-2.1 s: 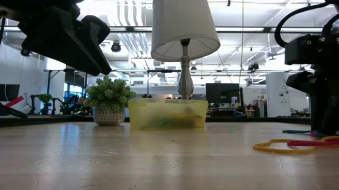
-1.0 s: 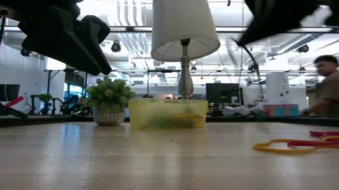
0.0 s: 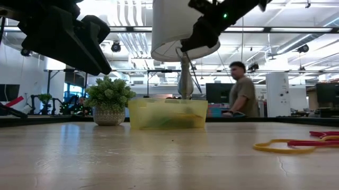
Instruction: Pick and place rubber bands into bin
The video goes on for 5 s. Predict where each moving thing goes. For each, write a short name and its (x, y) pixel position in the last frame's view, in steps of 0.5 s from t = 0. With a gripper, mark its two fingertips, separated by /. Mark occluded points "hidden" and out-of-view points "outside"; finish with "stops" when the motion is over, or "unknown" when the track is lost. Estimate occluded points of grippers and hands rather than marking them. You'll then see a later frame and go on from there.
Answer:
blue rubber band: (189, 71) (178, 95) (177, 107) (179, 114) stops
yellow rubber band: (298, 145) (298, 145) (298, 145) (298, 145) (298, 145) (298, 145) (298, 145) (298, 145) (298, 145) (298, 145) (289, 128)
robot's left gripper: (107, 62)/(99, 62) (107, 63)/(99, 62) (107, 62)/(99, 62) (131, 31)/(122, 28) (162, 19)/(154, 17) (212, 41)/(205, 42) (211, 49)/(205, 51) stops
robot's right gripper: (182, 50)/(182, 50) (176, 78)/(176, 78) (172, 80)/(173, 79) (194, 66)/(193, 66) (252, 38)/(246, 42) (306, 64)/(299, 66) outside outside outside outside (336, 126)/(336, 126)

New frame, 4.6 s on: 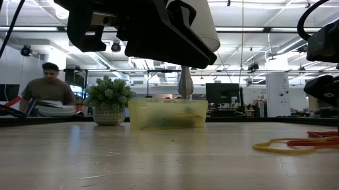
yellow rubber band: (298, 145) (287, 123) (269, 98) (226, 58) (197, 63) (177, 78) (174, 95) (176, 103) (180, 113) stops
robot's left gripper: (211, 51)/(206, 52) (211, 51)/(205, 53) (191, 76)/(184, 78) (159, 101)/(152, 105) (128, 92)/(117, 97) (96, 78)/(81, 81) (95, 75)/(80, 78) (99, 74)/(85, 77) (99, 73)/(85, 76) (125, 58)/(116, 62) (188, 40)/(185, 41)
robot's right gripper: outside (329, 117)/(329, 117) (274, 32)/(274, 32) (215, 14)/(215, 14) (188, 35)/(188, 34) (177, 51)/(177, 51) (172, 76)/(172, 76) (174, 78)/(174, 77) (173, 78)/(175, 77) (200, 72)/(199, 72) (260, 55)/(256, 57)

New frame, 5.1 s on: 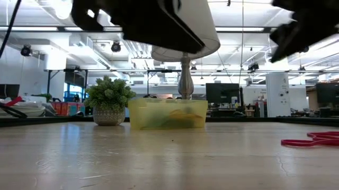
red rubber band: hidden hidden hidden hidden hidden (326, 126) (266, 116) (205, 123) (199, 135) stops
robot's left gripper: (199, 39)/(196, 39) (219, 56)/(216, 57) (217, 56)/(214, 58) (213, 63)/(210, 65) (210, 67)/(207, 69) (209, 67)/(206, 69) (179, 88)/(173, 90) (162, 97)/(153, 100) (169, 93)/(163, 96) (181, 97)/(176, 99) (185, 128)/(180, 132)
robot's right gripper: (276, 59)/(270, 62) (337, 83)/(326, 86) outside/(336, 127) outside outside outside (246, 96)/(246, 96) (206, 84)/(205, 83) (232, 100)/(222, 99) (295, 117)/(273, 114) outside/(329, 116)

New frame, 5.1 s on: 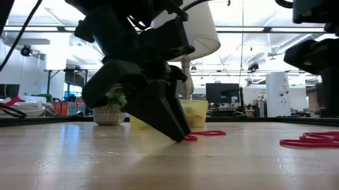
red rubber band: (198, 136) (198, 121) (197, 106) (183, 85) (185, 71) (168, 87) (175, 109) (176, 113) stops
red rubber band: (311, 144) (311, 144) (311, 144) (311, 144) (311, 144) (311, 144) (311, 144) (311, 144) (312, 143) (262, 83) (221, 76)
robot's left gripper: (184, 128)/(179, 133) (170, 136)/(170, 136) (175, 103)/(175, 103) (184, 45)/(184, 45) (178, 37)/(178, 37) (171, 57)/(171, 57) (164, 71)/(165, 73) (161, 56)/(160, 57) (150, 17)/(148, 14) outside (86, 40)/(75, 34)
robot's right gripper: outside/(337, 117) outside outside outside/(337, 109) outside/(336, 111) outside outside/(332, 115) outside outside (275, 75)/(275, 75) (182, 43)/(182, 43)

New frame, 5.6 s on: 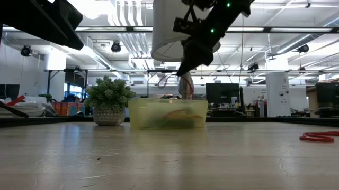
red rubber band: (178, 87) (181, 100) (180, 110) (179, 114) stops
red rubber band: (322, 137) (322, 137) (322, 137) (322, 137) (321, 136) (321, 136) (322, 136) (323, 136) (323, 135) (297, 117) (252, 87)
robot's left gripper: (78, 35)/(65, 29) (79, 34)/(66, 27) (81, 34)/(69, 27) (84, 34)/(73, 29) (86, 31)/(75, 25) (87, 30)/(76, 24) (87, 32)/(76, 26) (86, 32)/(76, 27) (87, 32)/(76, 26) (86, 39)/(75, 35) (87, 38)/(76, 33)
robot's right gripper: (178, 74)/(178, 74) (181, 85)/(181, 85) (221, 82)/(217, 82) (302, 111)/(291, 109) (337, 136)/(326, 133) (336, 139)/(335, 139) (326, 133)/(326, 133) (338, 134)/(325, 131) (335, 141)/(322, 137) (329, 140)/(325, 139) (273, 98)/(273, 98)

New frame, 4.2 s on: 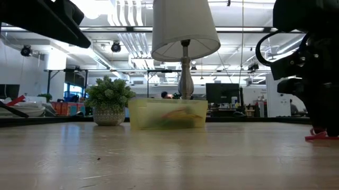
red rubber band: (324, 135) (279, 105) (234, 75) (190, 45) (184, 58) (177, 72) (175, 93) (177, 112) stops
robot's left gripper: (86, 34)/(76, 28) (87, 38)/(76, 33) (87, 38)/(76, 33) (87, 38)/(76, 33) (87, 38)/(76, 34) (87, 38)/(76, 33) (87, 38)/(76, 33) (87, 38)/(76, 33) (87, 36)/(76, 31) (95, 21)/(86, 13) (123, 20)/(122, 15)
robot's right gripper: (334, 141)/(323, 139) (319, 135)/(319, 135) (233, 62)/(233, 62) (183, 23)/(183, 23) (176, 39)/(176, 39) (170, 52)/(170, 52) (167, 47)/(168, 47) (185, 50)/(184, 50) (213, 34)/(212, 35) (247, 44)/(245, 46) (256, 43)/(254, 45)

